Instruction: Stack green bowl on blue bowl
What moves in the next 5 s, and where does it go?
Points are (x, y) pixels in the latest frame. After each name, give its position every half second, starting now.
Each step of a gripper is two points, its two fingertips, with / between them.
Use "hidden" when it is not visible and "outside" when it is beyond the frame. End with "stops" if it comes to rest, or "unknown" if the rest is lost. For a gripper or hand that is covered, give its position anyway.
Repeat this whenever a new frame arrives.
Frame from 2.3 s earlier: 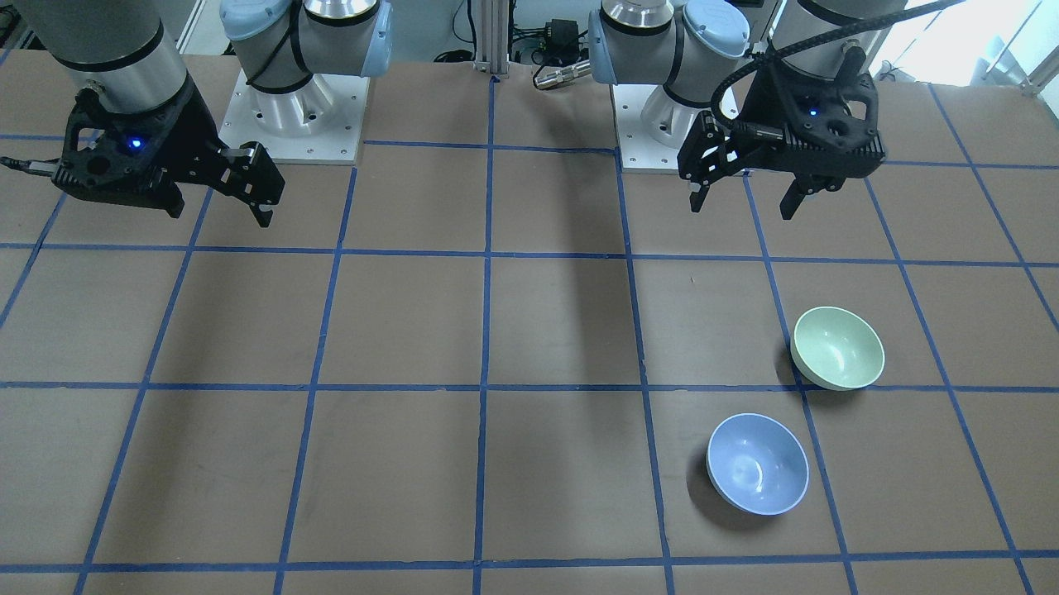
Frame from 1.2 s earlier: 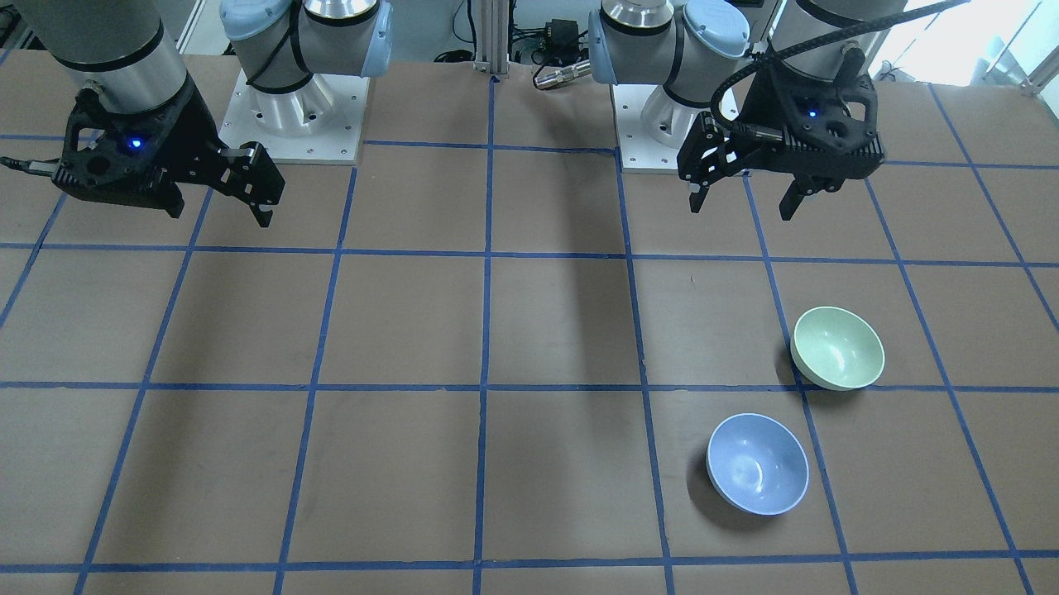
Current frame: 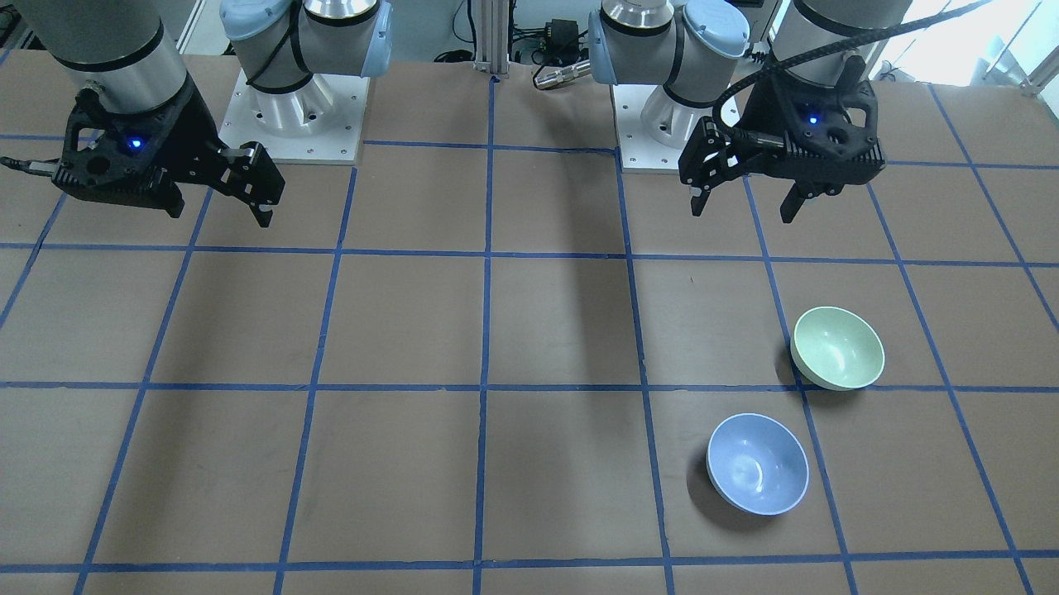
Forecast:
robot's left gripper: (779, 219)/(697, 212) (814, 237)/(735, 232) (877, 273)/(805, 270) (897, 310)/(832, 307) (916, 339)/(857, 334) (909, 359)/(854, 353) (893, 353)/(843, 345) (880, 355)/(833, 347) (871, 356)/(831, 350) (855, 356)/(839, 354) (853, 356)/(846, 355)

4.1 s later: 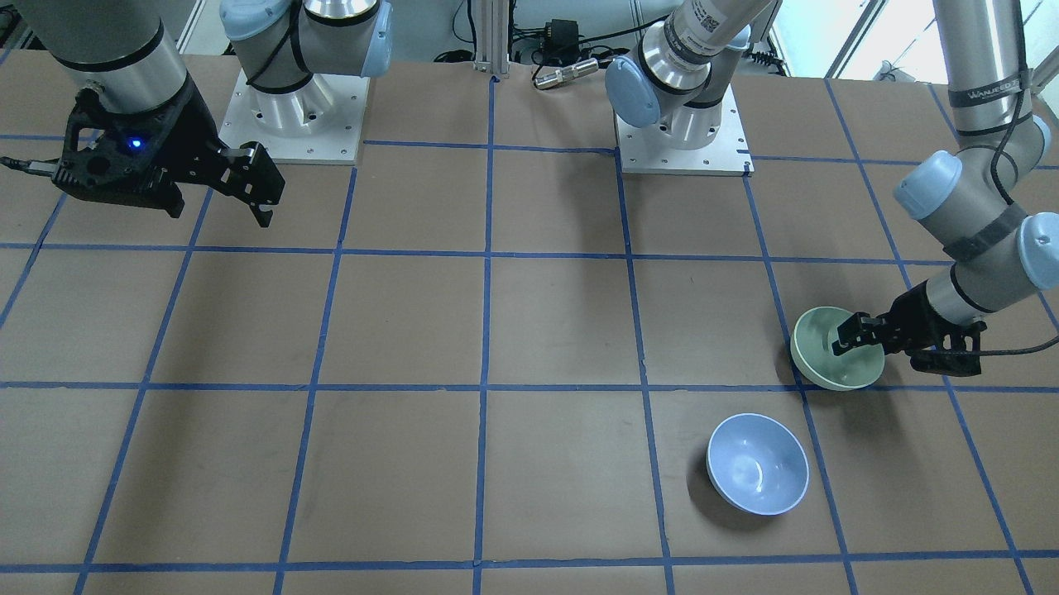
green bowl: (837, 349) (837, 348) (836, 348) (836, 347) (849, 350) (863, 353) (869, 364) (830, 401) (798, 437) (788, 458) (774, 460)
robot's left gripper: (869, 356)/(832, 350) (854, 356)/(840, 354) (854, 356)/(846, 355) (862, 355)/(857, 354) (879, 351)/(874, 350) (903, 352)/(898, 351) (887, 374)/(883, 373) (849, 408)/(845, 407) (813, 441)/(808, 441) (807, 459)/(803, 459) (805, 459)/(795, 460)

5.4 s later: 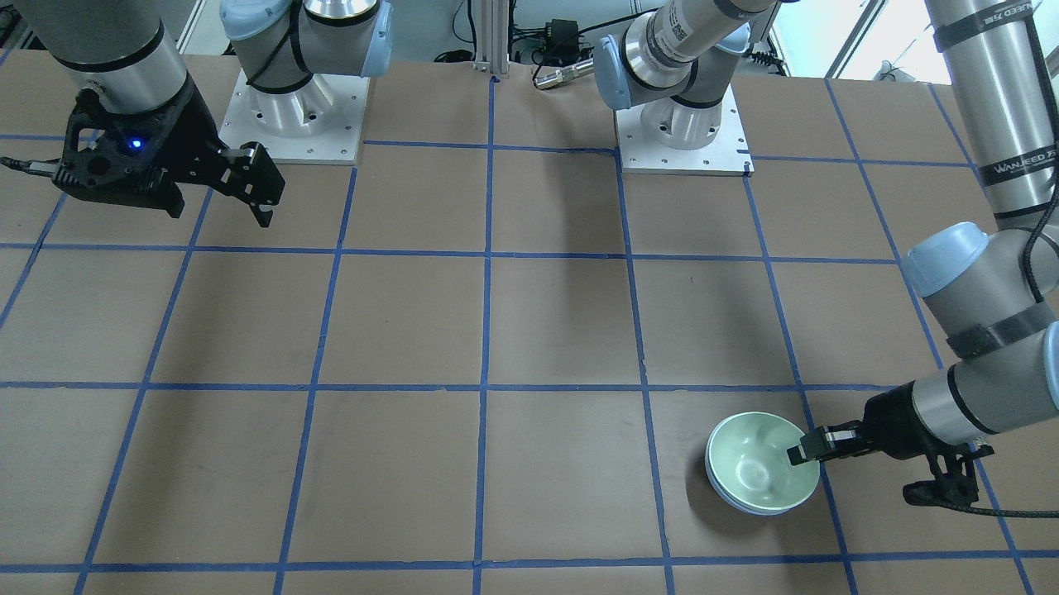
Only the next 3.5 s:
robot's left gripper: (806, 457)/(789, 458) (836, 444)/(810, 444) (867, 381)/(807, 379) (846, 285)/(771, 280) (790, 228)/(709, 221) (778, 209)/(692, 201) stops

